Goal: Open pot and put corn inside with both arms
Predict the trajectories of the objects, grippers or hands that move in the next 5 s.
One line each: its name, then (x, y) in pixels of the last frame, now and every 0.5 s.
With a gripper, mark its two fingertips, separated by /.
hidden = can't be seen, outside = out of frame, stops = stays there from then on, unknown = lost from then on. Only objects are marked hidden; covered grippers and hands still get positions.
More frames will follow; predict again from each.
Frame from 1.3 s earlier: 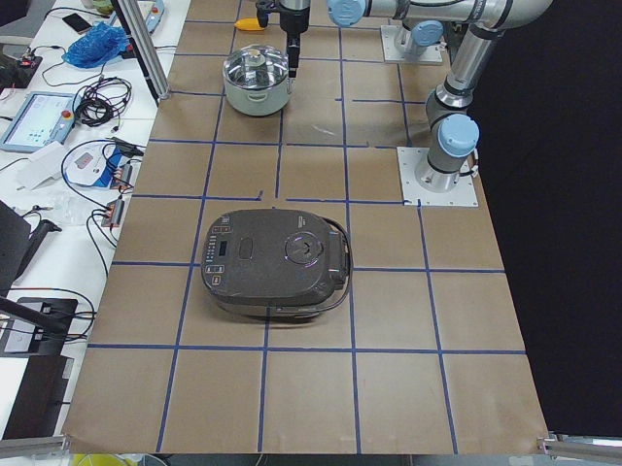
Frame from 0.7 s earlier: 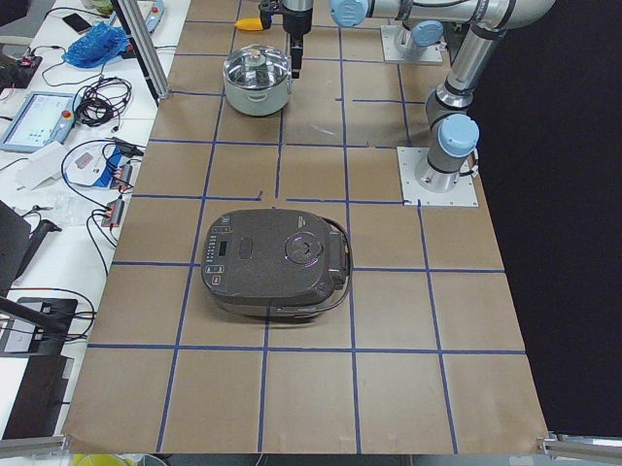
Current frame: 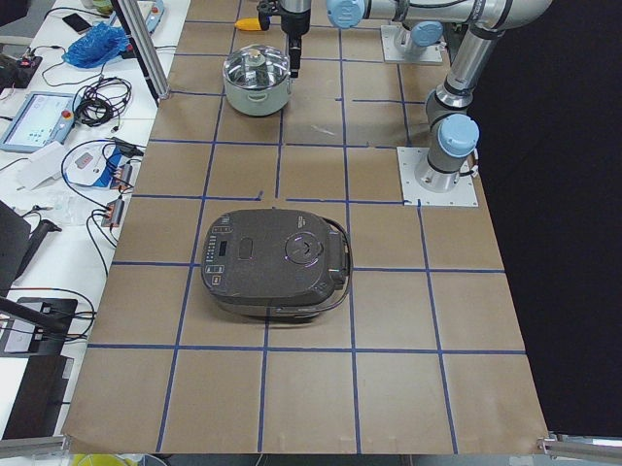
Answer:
glass pot lid: (256, 66) (256, 66) (256, 66) (256, 66) (256, 66) (256, 66) (255, 64) (252, 59) (247, 72) (240, 99) (232, 126)
yellow corn cob: (250, 24) (250, 24) (250, 24) (250, 24) (250, 24) (250, 23) (250, 21) hidden hidden hidden (258, 82)
left gripper: (294, 78)/(294, 71) (277, 67)/(277, 60) (260, 56)/(260, 49) (251, 51)/(251, 45) (252, 56)/(252, 49) (253, 60)/(253, 53) (253, 60)/(253, 55) (251, 53)/(251, 48) (246, 67)/(246, 62) (239, 95)/(239, 89) (232, 124)/(232, 117)
right gripper: outside outside outside outside (252, 26)/(252, 21) (252, 25)/(252, 20) (252, 24)/(252, 19) outside outside outside (259, 83)/(259, 77)

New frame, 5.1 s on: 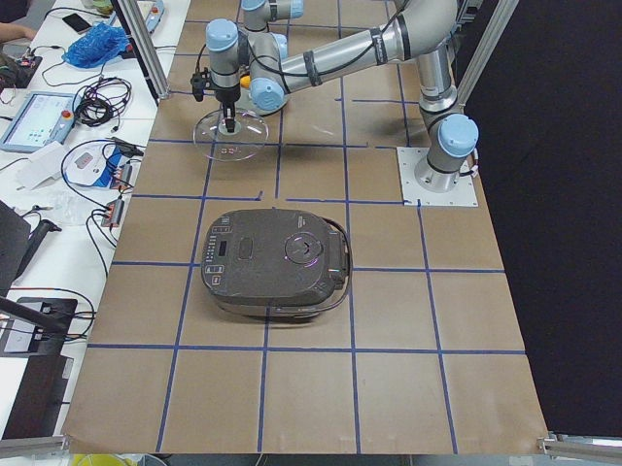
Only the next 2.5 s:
glass pot lid: (230, 134) (231, 147) (231, 159) (232, 166) stops
left gripper: (230, 132)/(230, 125) (230, 144)/(230, 137) (230, 157)/(230, 149) (227, 155)/(227, 146) (238, 129)/(238, 119) (250, 105)/(250, 96)

